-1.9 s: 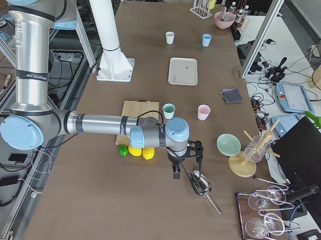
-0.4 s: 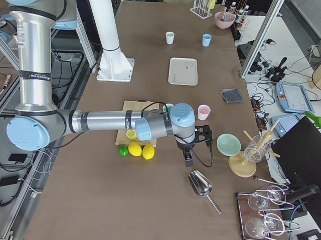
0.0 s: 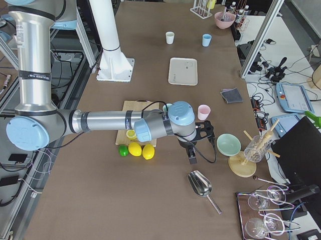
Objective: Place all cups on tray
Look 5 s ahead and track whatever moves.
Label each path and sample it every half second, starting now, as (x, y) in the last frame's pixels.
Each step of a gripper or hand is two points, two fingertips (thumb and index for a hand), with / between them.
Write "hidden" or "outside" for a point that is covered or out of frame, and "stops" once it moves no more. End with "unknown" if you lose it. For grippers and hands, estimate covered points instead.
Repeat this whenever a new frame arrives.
hand on the left: outside outside outside (43, 105)/(40, 109) (32, 122)/(28, 128) (18, 145)/(12, 152) (13, 158)/(6, 166) (24, 152)/(21, 158) (30, 149)/(29, 154) outside outside
hand on the right: outside outside (60, 36)/(57, 36) (61, 73)/(63, 75) (56, 101)/(59, 105) (50, 126)/(53, 130) (43, 147)/(46, 151) (33, 158)/(39, 162) (27, 164)/(35, 168) outside outside
robot's left gripper: outside outside outside (202, 7)/(200, 10) (203, 24)/(202, 28) (205, 29)/(204, 33) (206, 29)/(206, 33) (208, 30)/(209, 34) (206, 35)/(206, 39) (209, 36)/(209, 37) (206, 40)/(206, 40)
robot's right gripper: (189, 143)/(193, 160) (190, 143)/(194, 161) (202, 128)/(204, 144) (209, 112)/(210, 125) (210, 104)/(211, 115) (209, 103)/(210, 114) (209, 104)/(210, 115) stops

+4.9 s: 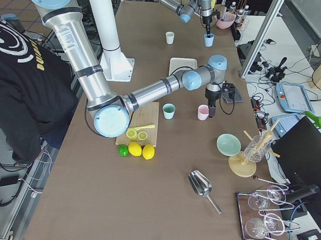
blue cup: (209, 40) (203, 47) (197, 55) (193, 60) hidden hidden hidden hidden (193, 61) stops
green cup: (169, 111) (169, 111) (169, 111) (169, 111) (169, 111) (169, 111) (169, 111) (169, 111) (169, 111) (171, 107) (175, 95)
robot's left gripper: (209, 37)/(209, 37) (198, 51)/(198, 52) (194, 57)/(194, 57) (193, 57)/(193, 57) (195, 52)/(194, 56) (204, 31)/(203, 36) (207, 17)/(205, 21) stops
robot's right gripper: (209, 105)/(210, 117) (209, 106)/(210, 118) (209, 106)/(210, 118) (209, 106)/(210, 118) (209, 106)/(210, 117) (199, 101)/(199, 112) (180, 101)/(179, 112) (170, 105)/(169, 116) (168, 112)/(168, 117) (169, 112)/(169, 113) (176, 96)/(176, 97)

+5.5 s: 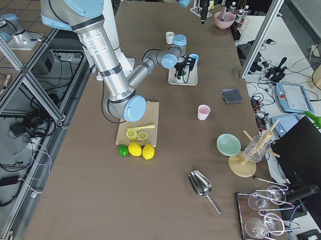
cream cup: (170, 37) (170, 37) (170, 37) (170, 37) (170, 37) (170, 37) (170, 37) (170, 37) (171, 40) (175, 45) (176, 49)
robot's left gripper: (205, 19)/(203, 23) (205, 20)/(203, 24) (205, 20)/(202, 25) (199, 20)/(197, 24) (181, 21)/(179, 25) (174, 24)/(172, 28) (172, 27)/(170, 31) (171, 33)/(170, 36) (171, 36)/(171, 37) (177, 40)/(177, 41) (177, 52)/(177, 52)
robot's right gripper: (179, 79)/(179, 79) (177, 75)/(177, 75) (180, 72)/(177, 77) (192, 71)/(188, 80) (205, 88)/(204, 98) (208, 100)/(208, 112) (207, 103)/(208, 115) (207, 104)/(208, 116) (207, 105)/(208, 117) (206, 107)/(206, 119) (207, 110)/(207, 122)

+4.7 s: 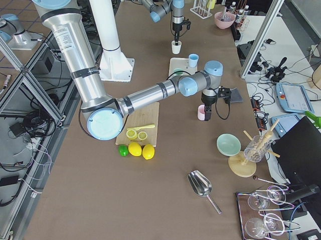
cream cup: (176, 47) (177, 51) (177, 56) (178, 60) (178, 60) (178, 60) (178, 60) (178, 60) (178, 60) (178, 60) hidden
pink cup: (204, 113) (204, 113) (204, 113) (204, 113) (204, 113) (204, 113) (205, 107) (206, 100) (199, 81) (193, 74) (192, 75)
robot's left gripper: (177, 44)/(177, 45) (178, 55)/(178, 55) (179, 55)/(179, 57) (190, 32)/(188, 37) (193, 16)/(191, 21) (193, 16)/(190, 21) (193, 16)/(190, 22) (193, 17)/(190, 22) (193, 18)/(190, 23) (192, 20)/(190, 26) (192, 21)/(189, 26)
robot's right gripper: (206, 108)/(206, 120) (207, 111)/(208, 123) (207, 111)/(208, 123) (207, 111)/(207, 123) (203, 111)/(203, 122) (202, 113)/(202, 123) (202, 116)/(202, 118) (206, 102)/(205, 103) (198, 82)/(198, 82) (191, 73)/(191, 73) (194, 72)/(191, 76)

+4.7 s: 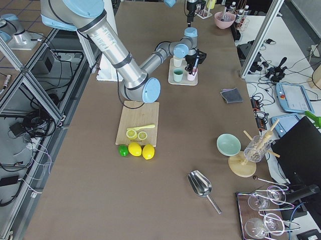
robot's left gripper: (192, 21)/(189, 26) (192, 21)/(189, 26) (194, 14)/(191, 20) outside/(191, 4) outside outside outside stops
robot's right gripper: (191, 73)/(190, 74) (196, 70)/(192, 76) (203, 77)/(200, 86) (204, 107)/(205, 119) (188, 137)/(191, 153) (165, 152)/(165, 169) (166, 153)/(167, 170) (167, 152)/(168, 169) stops

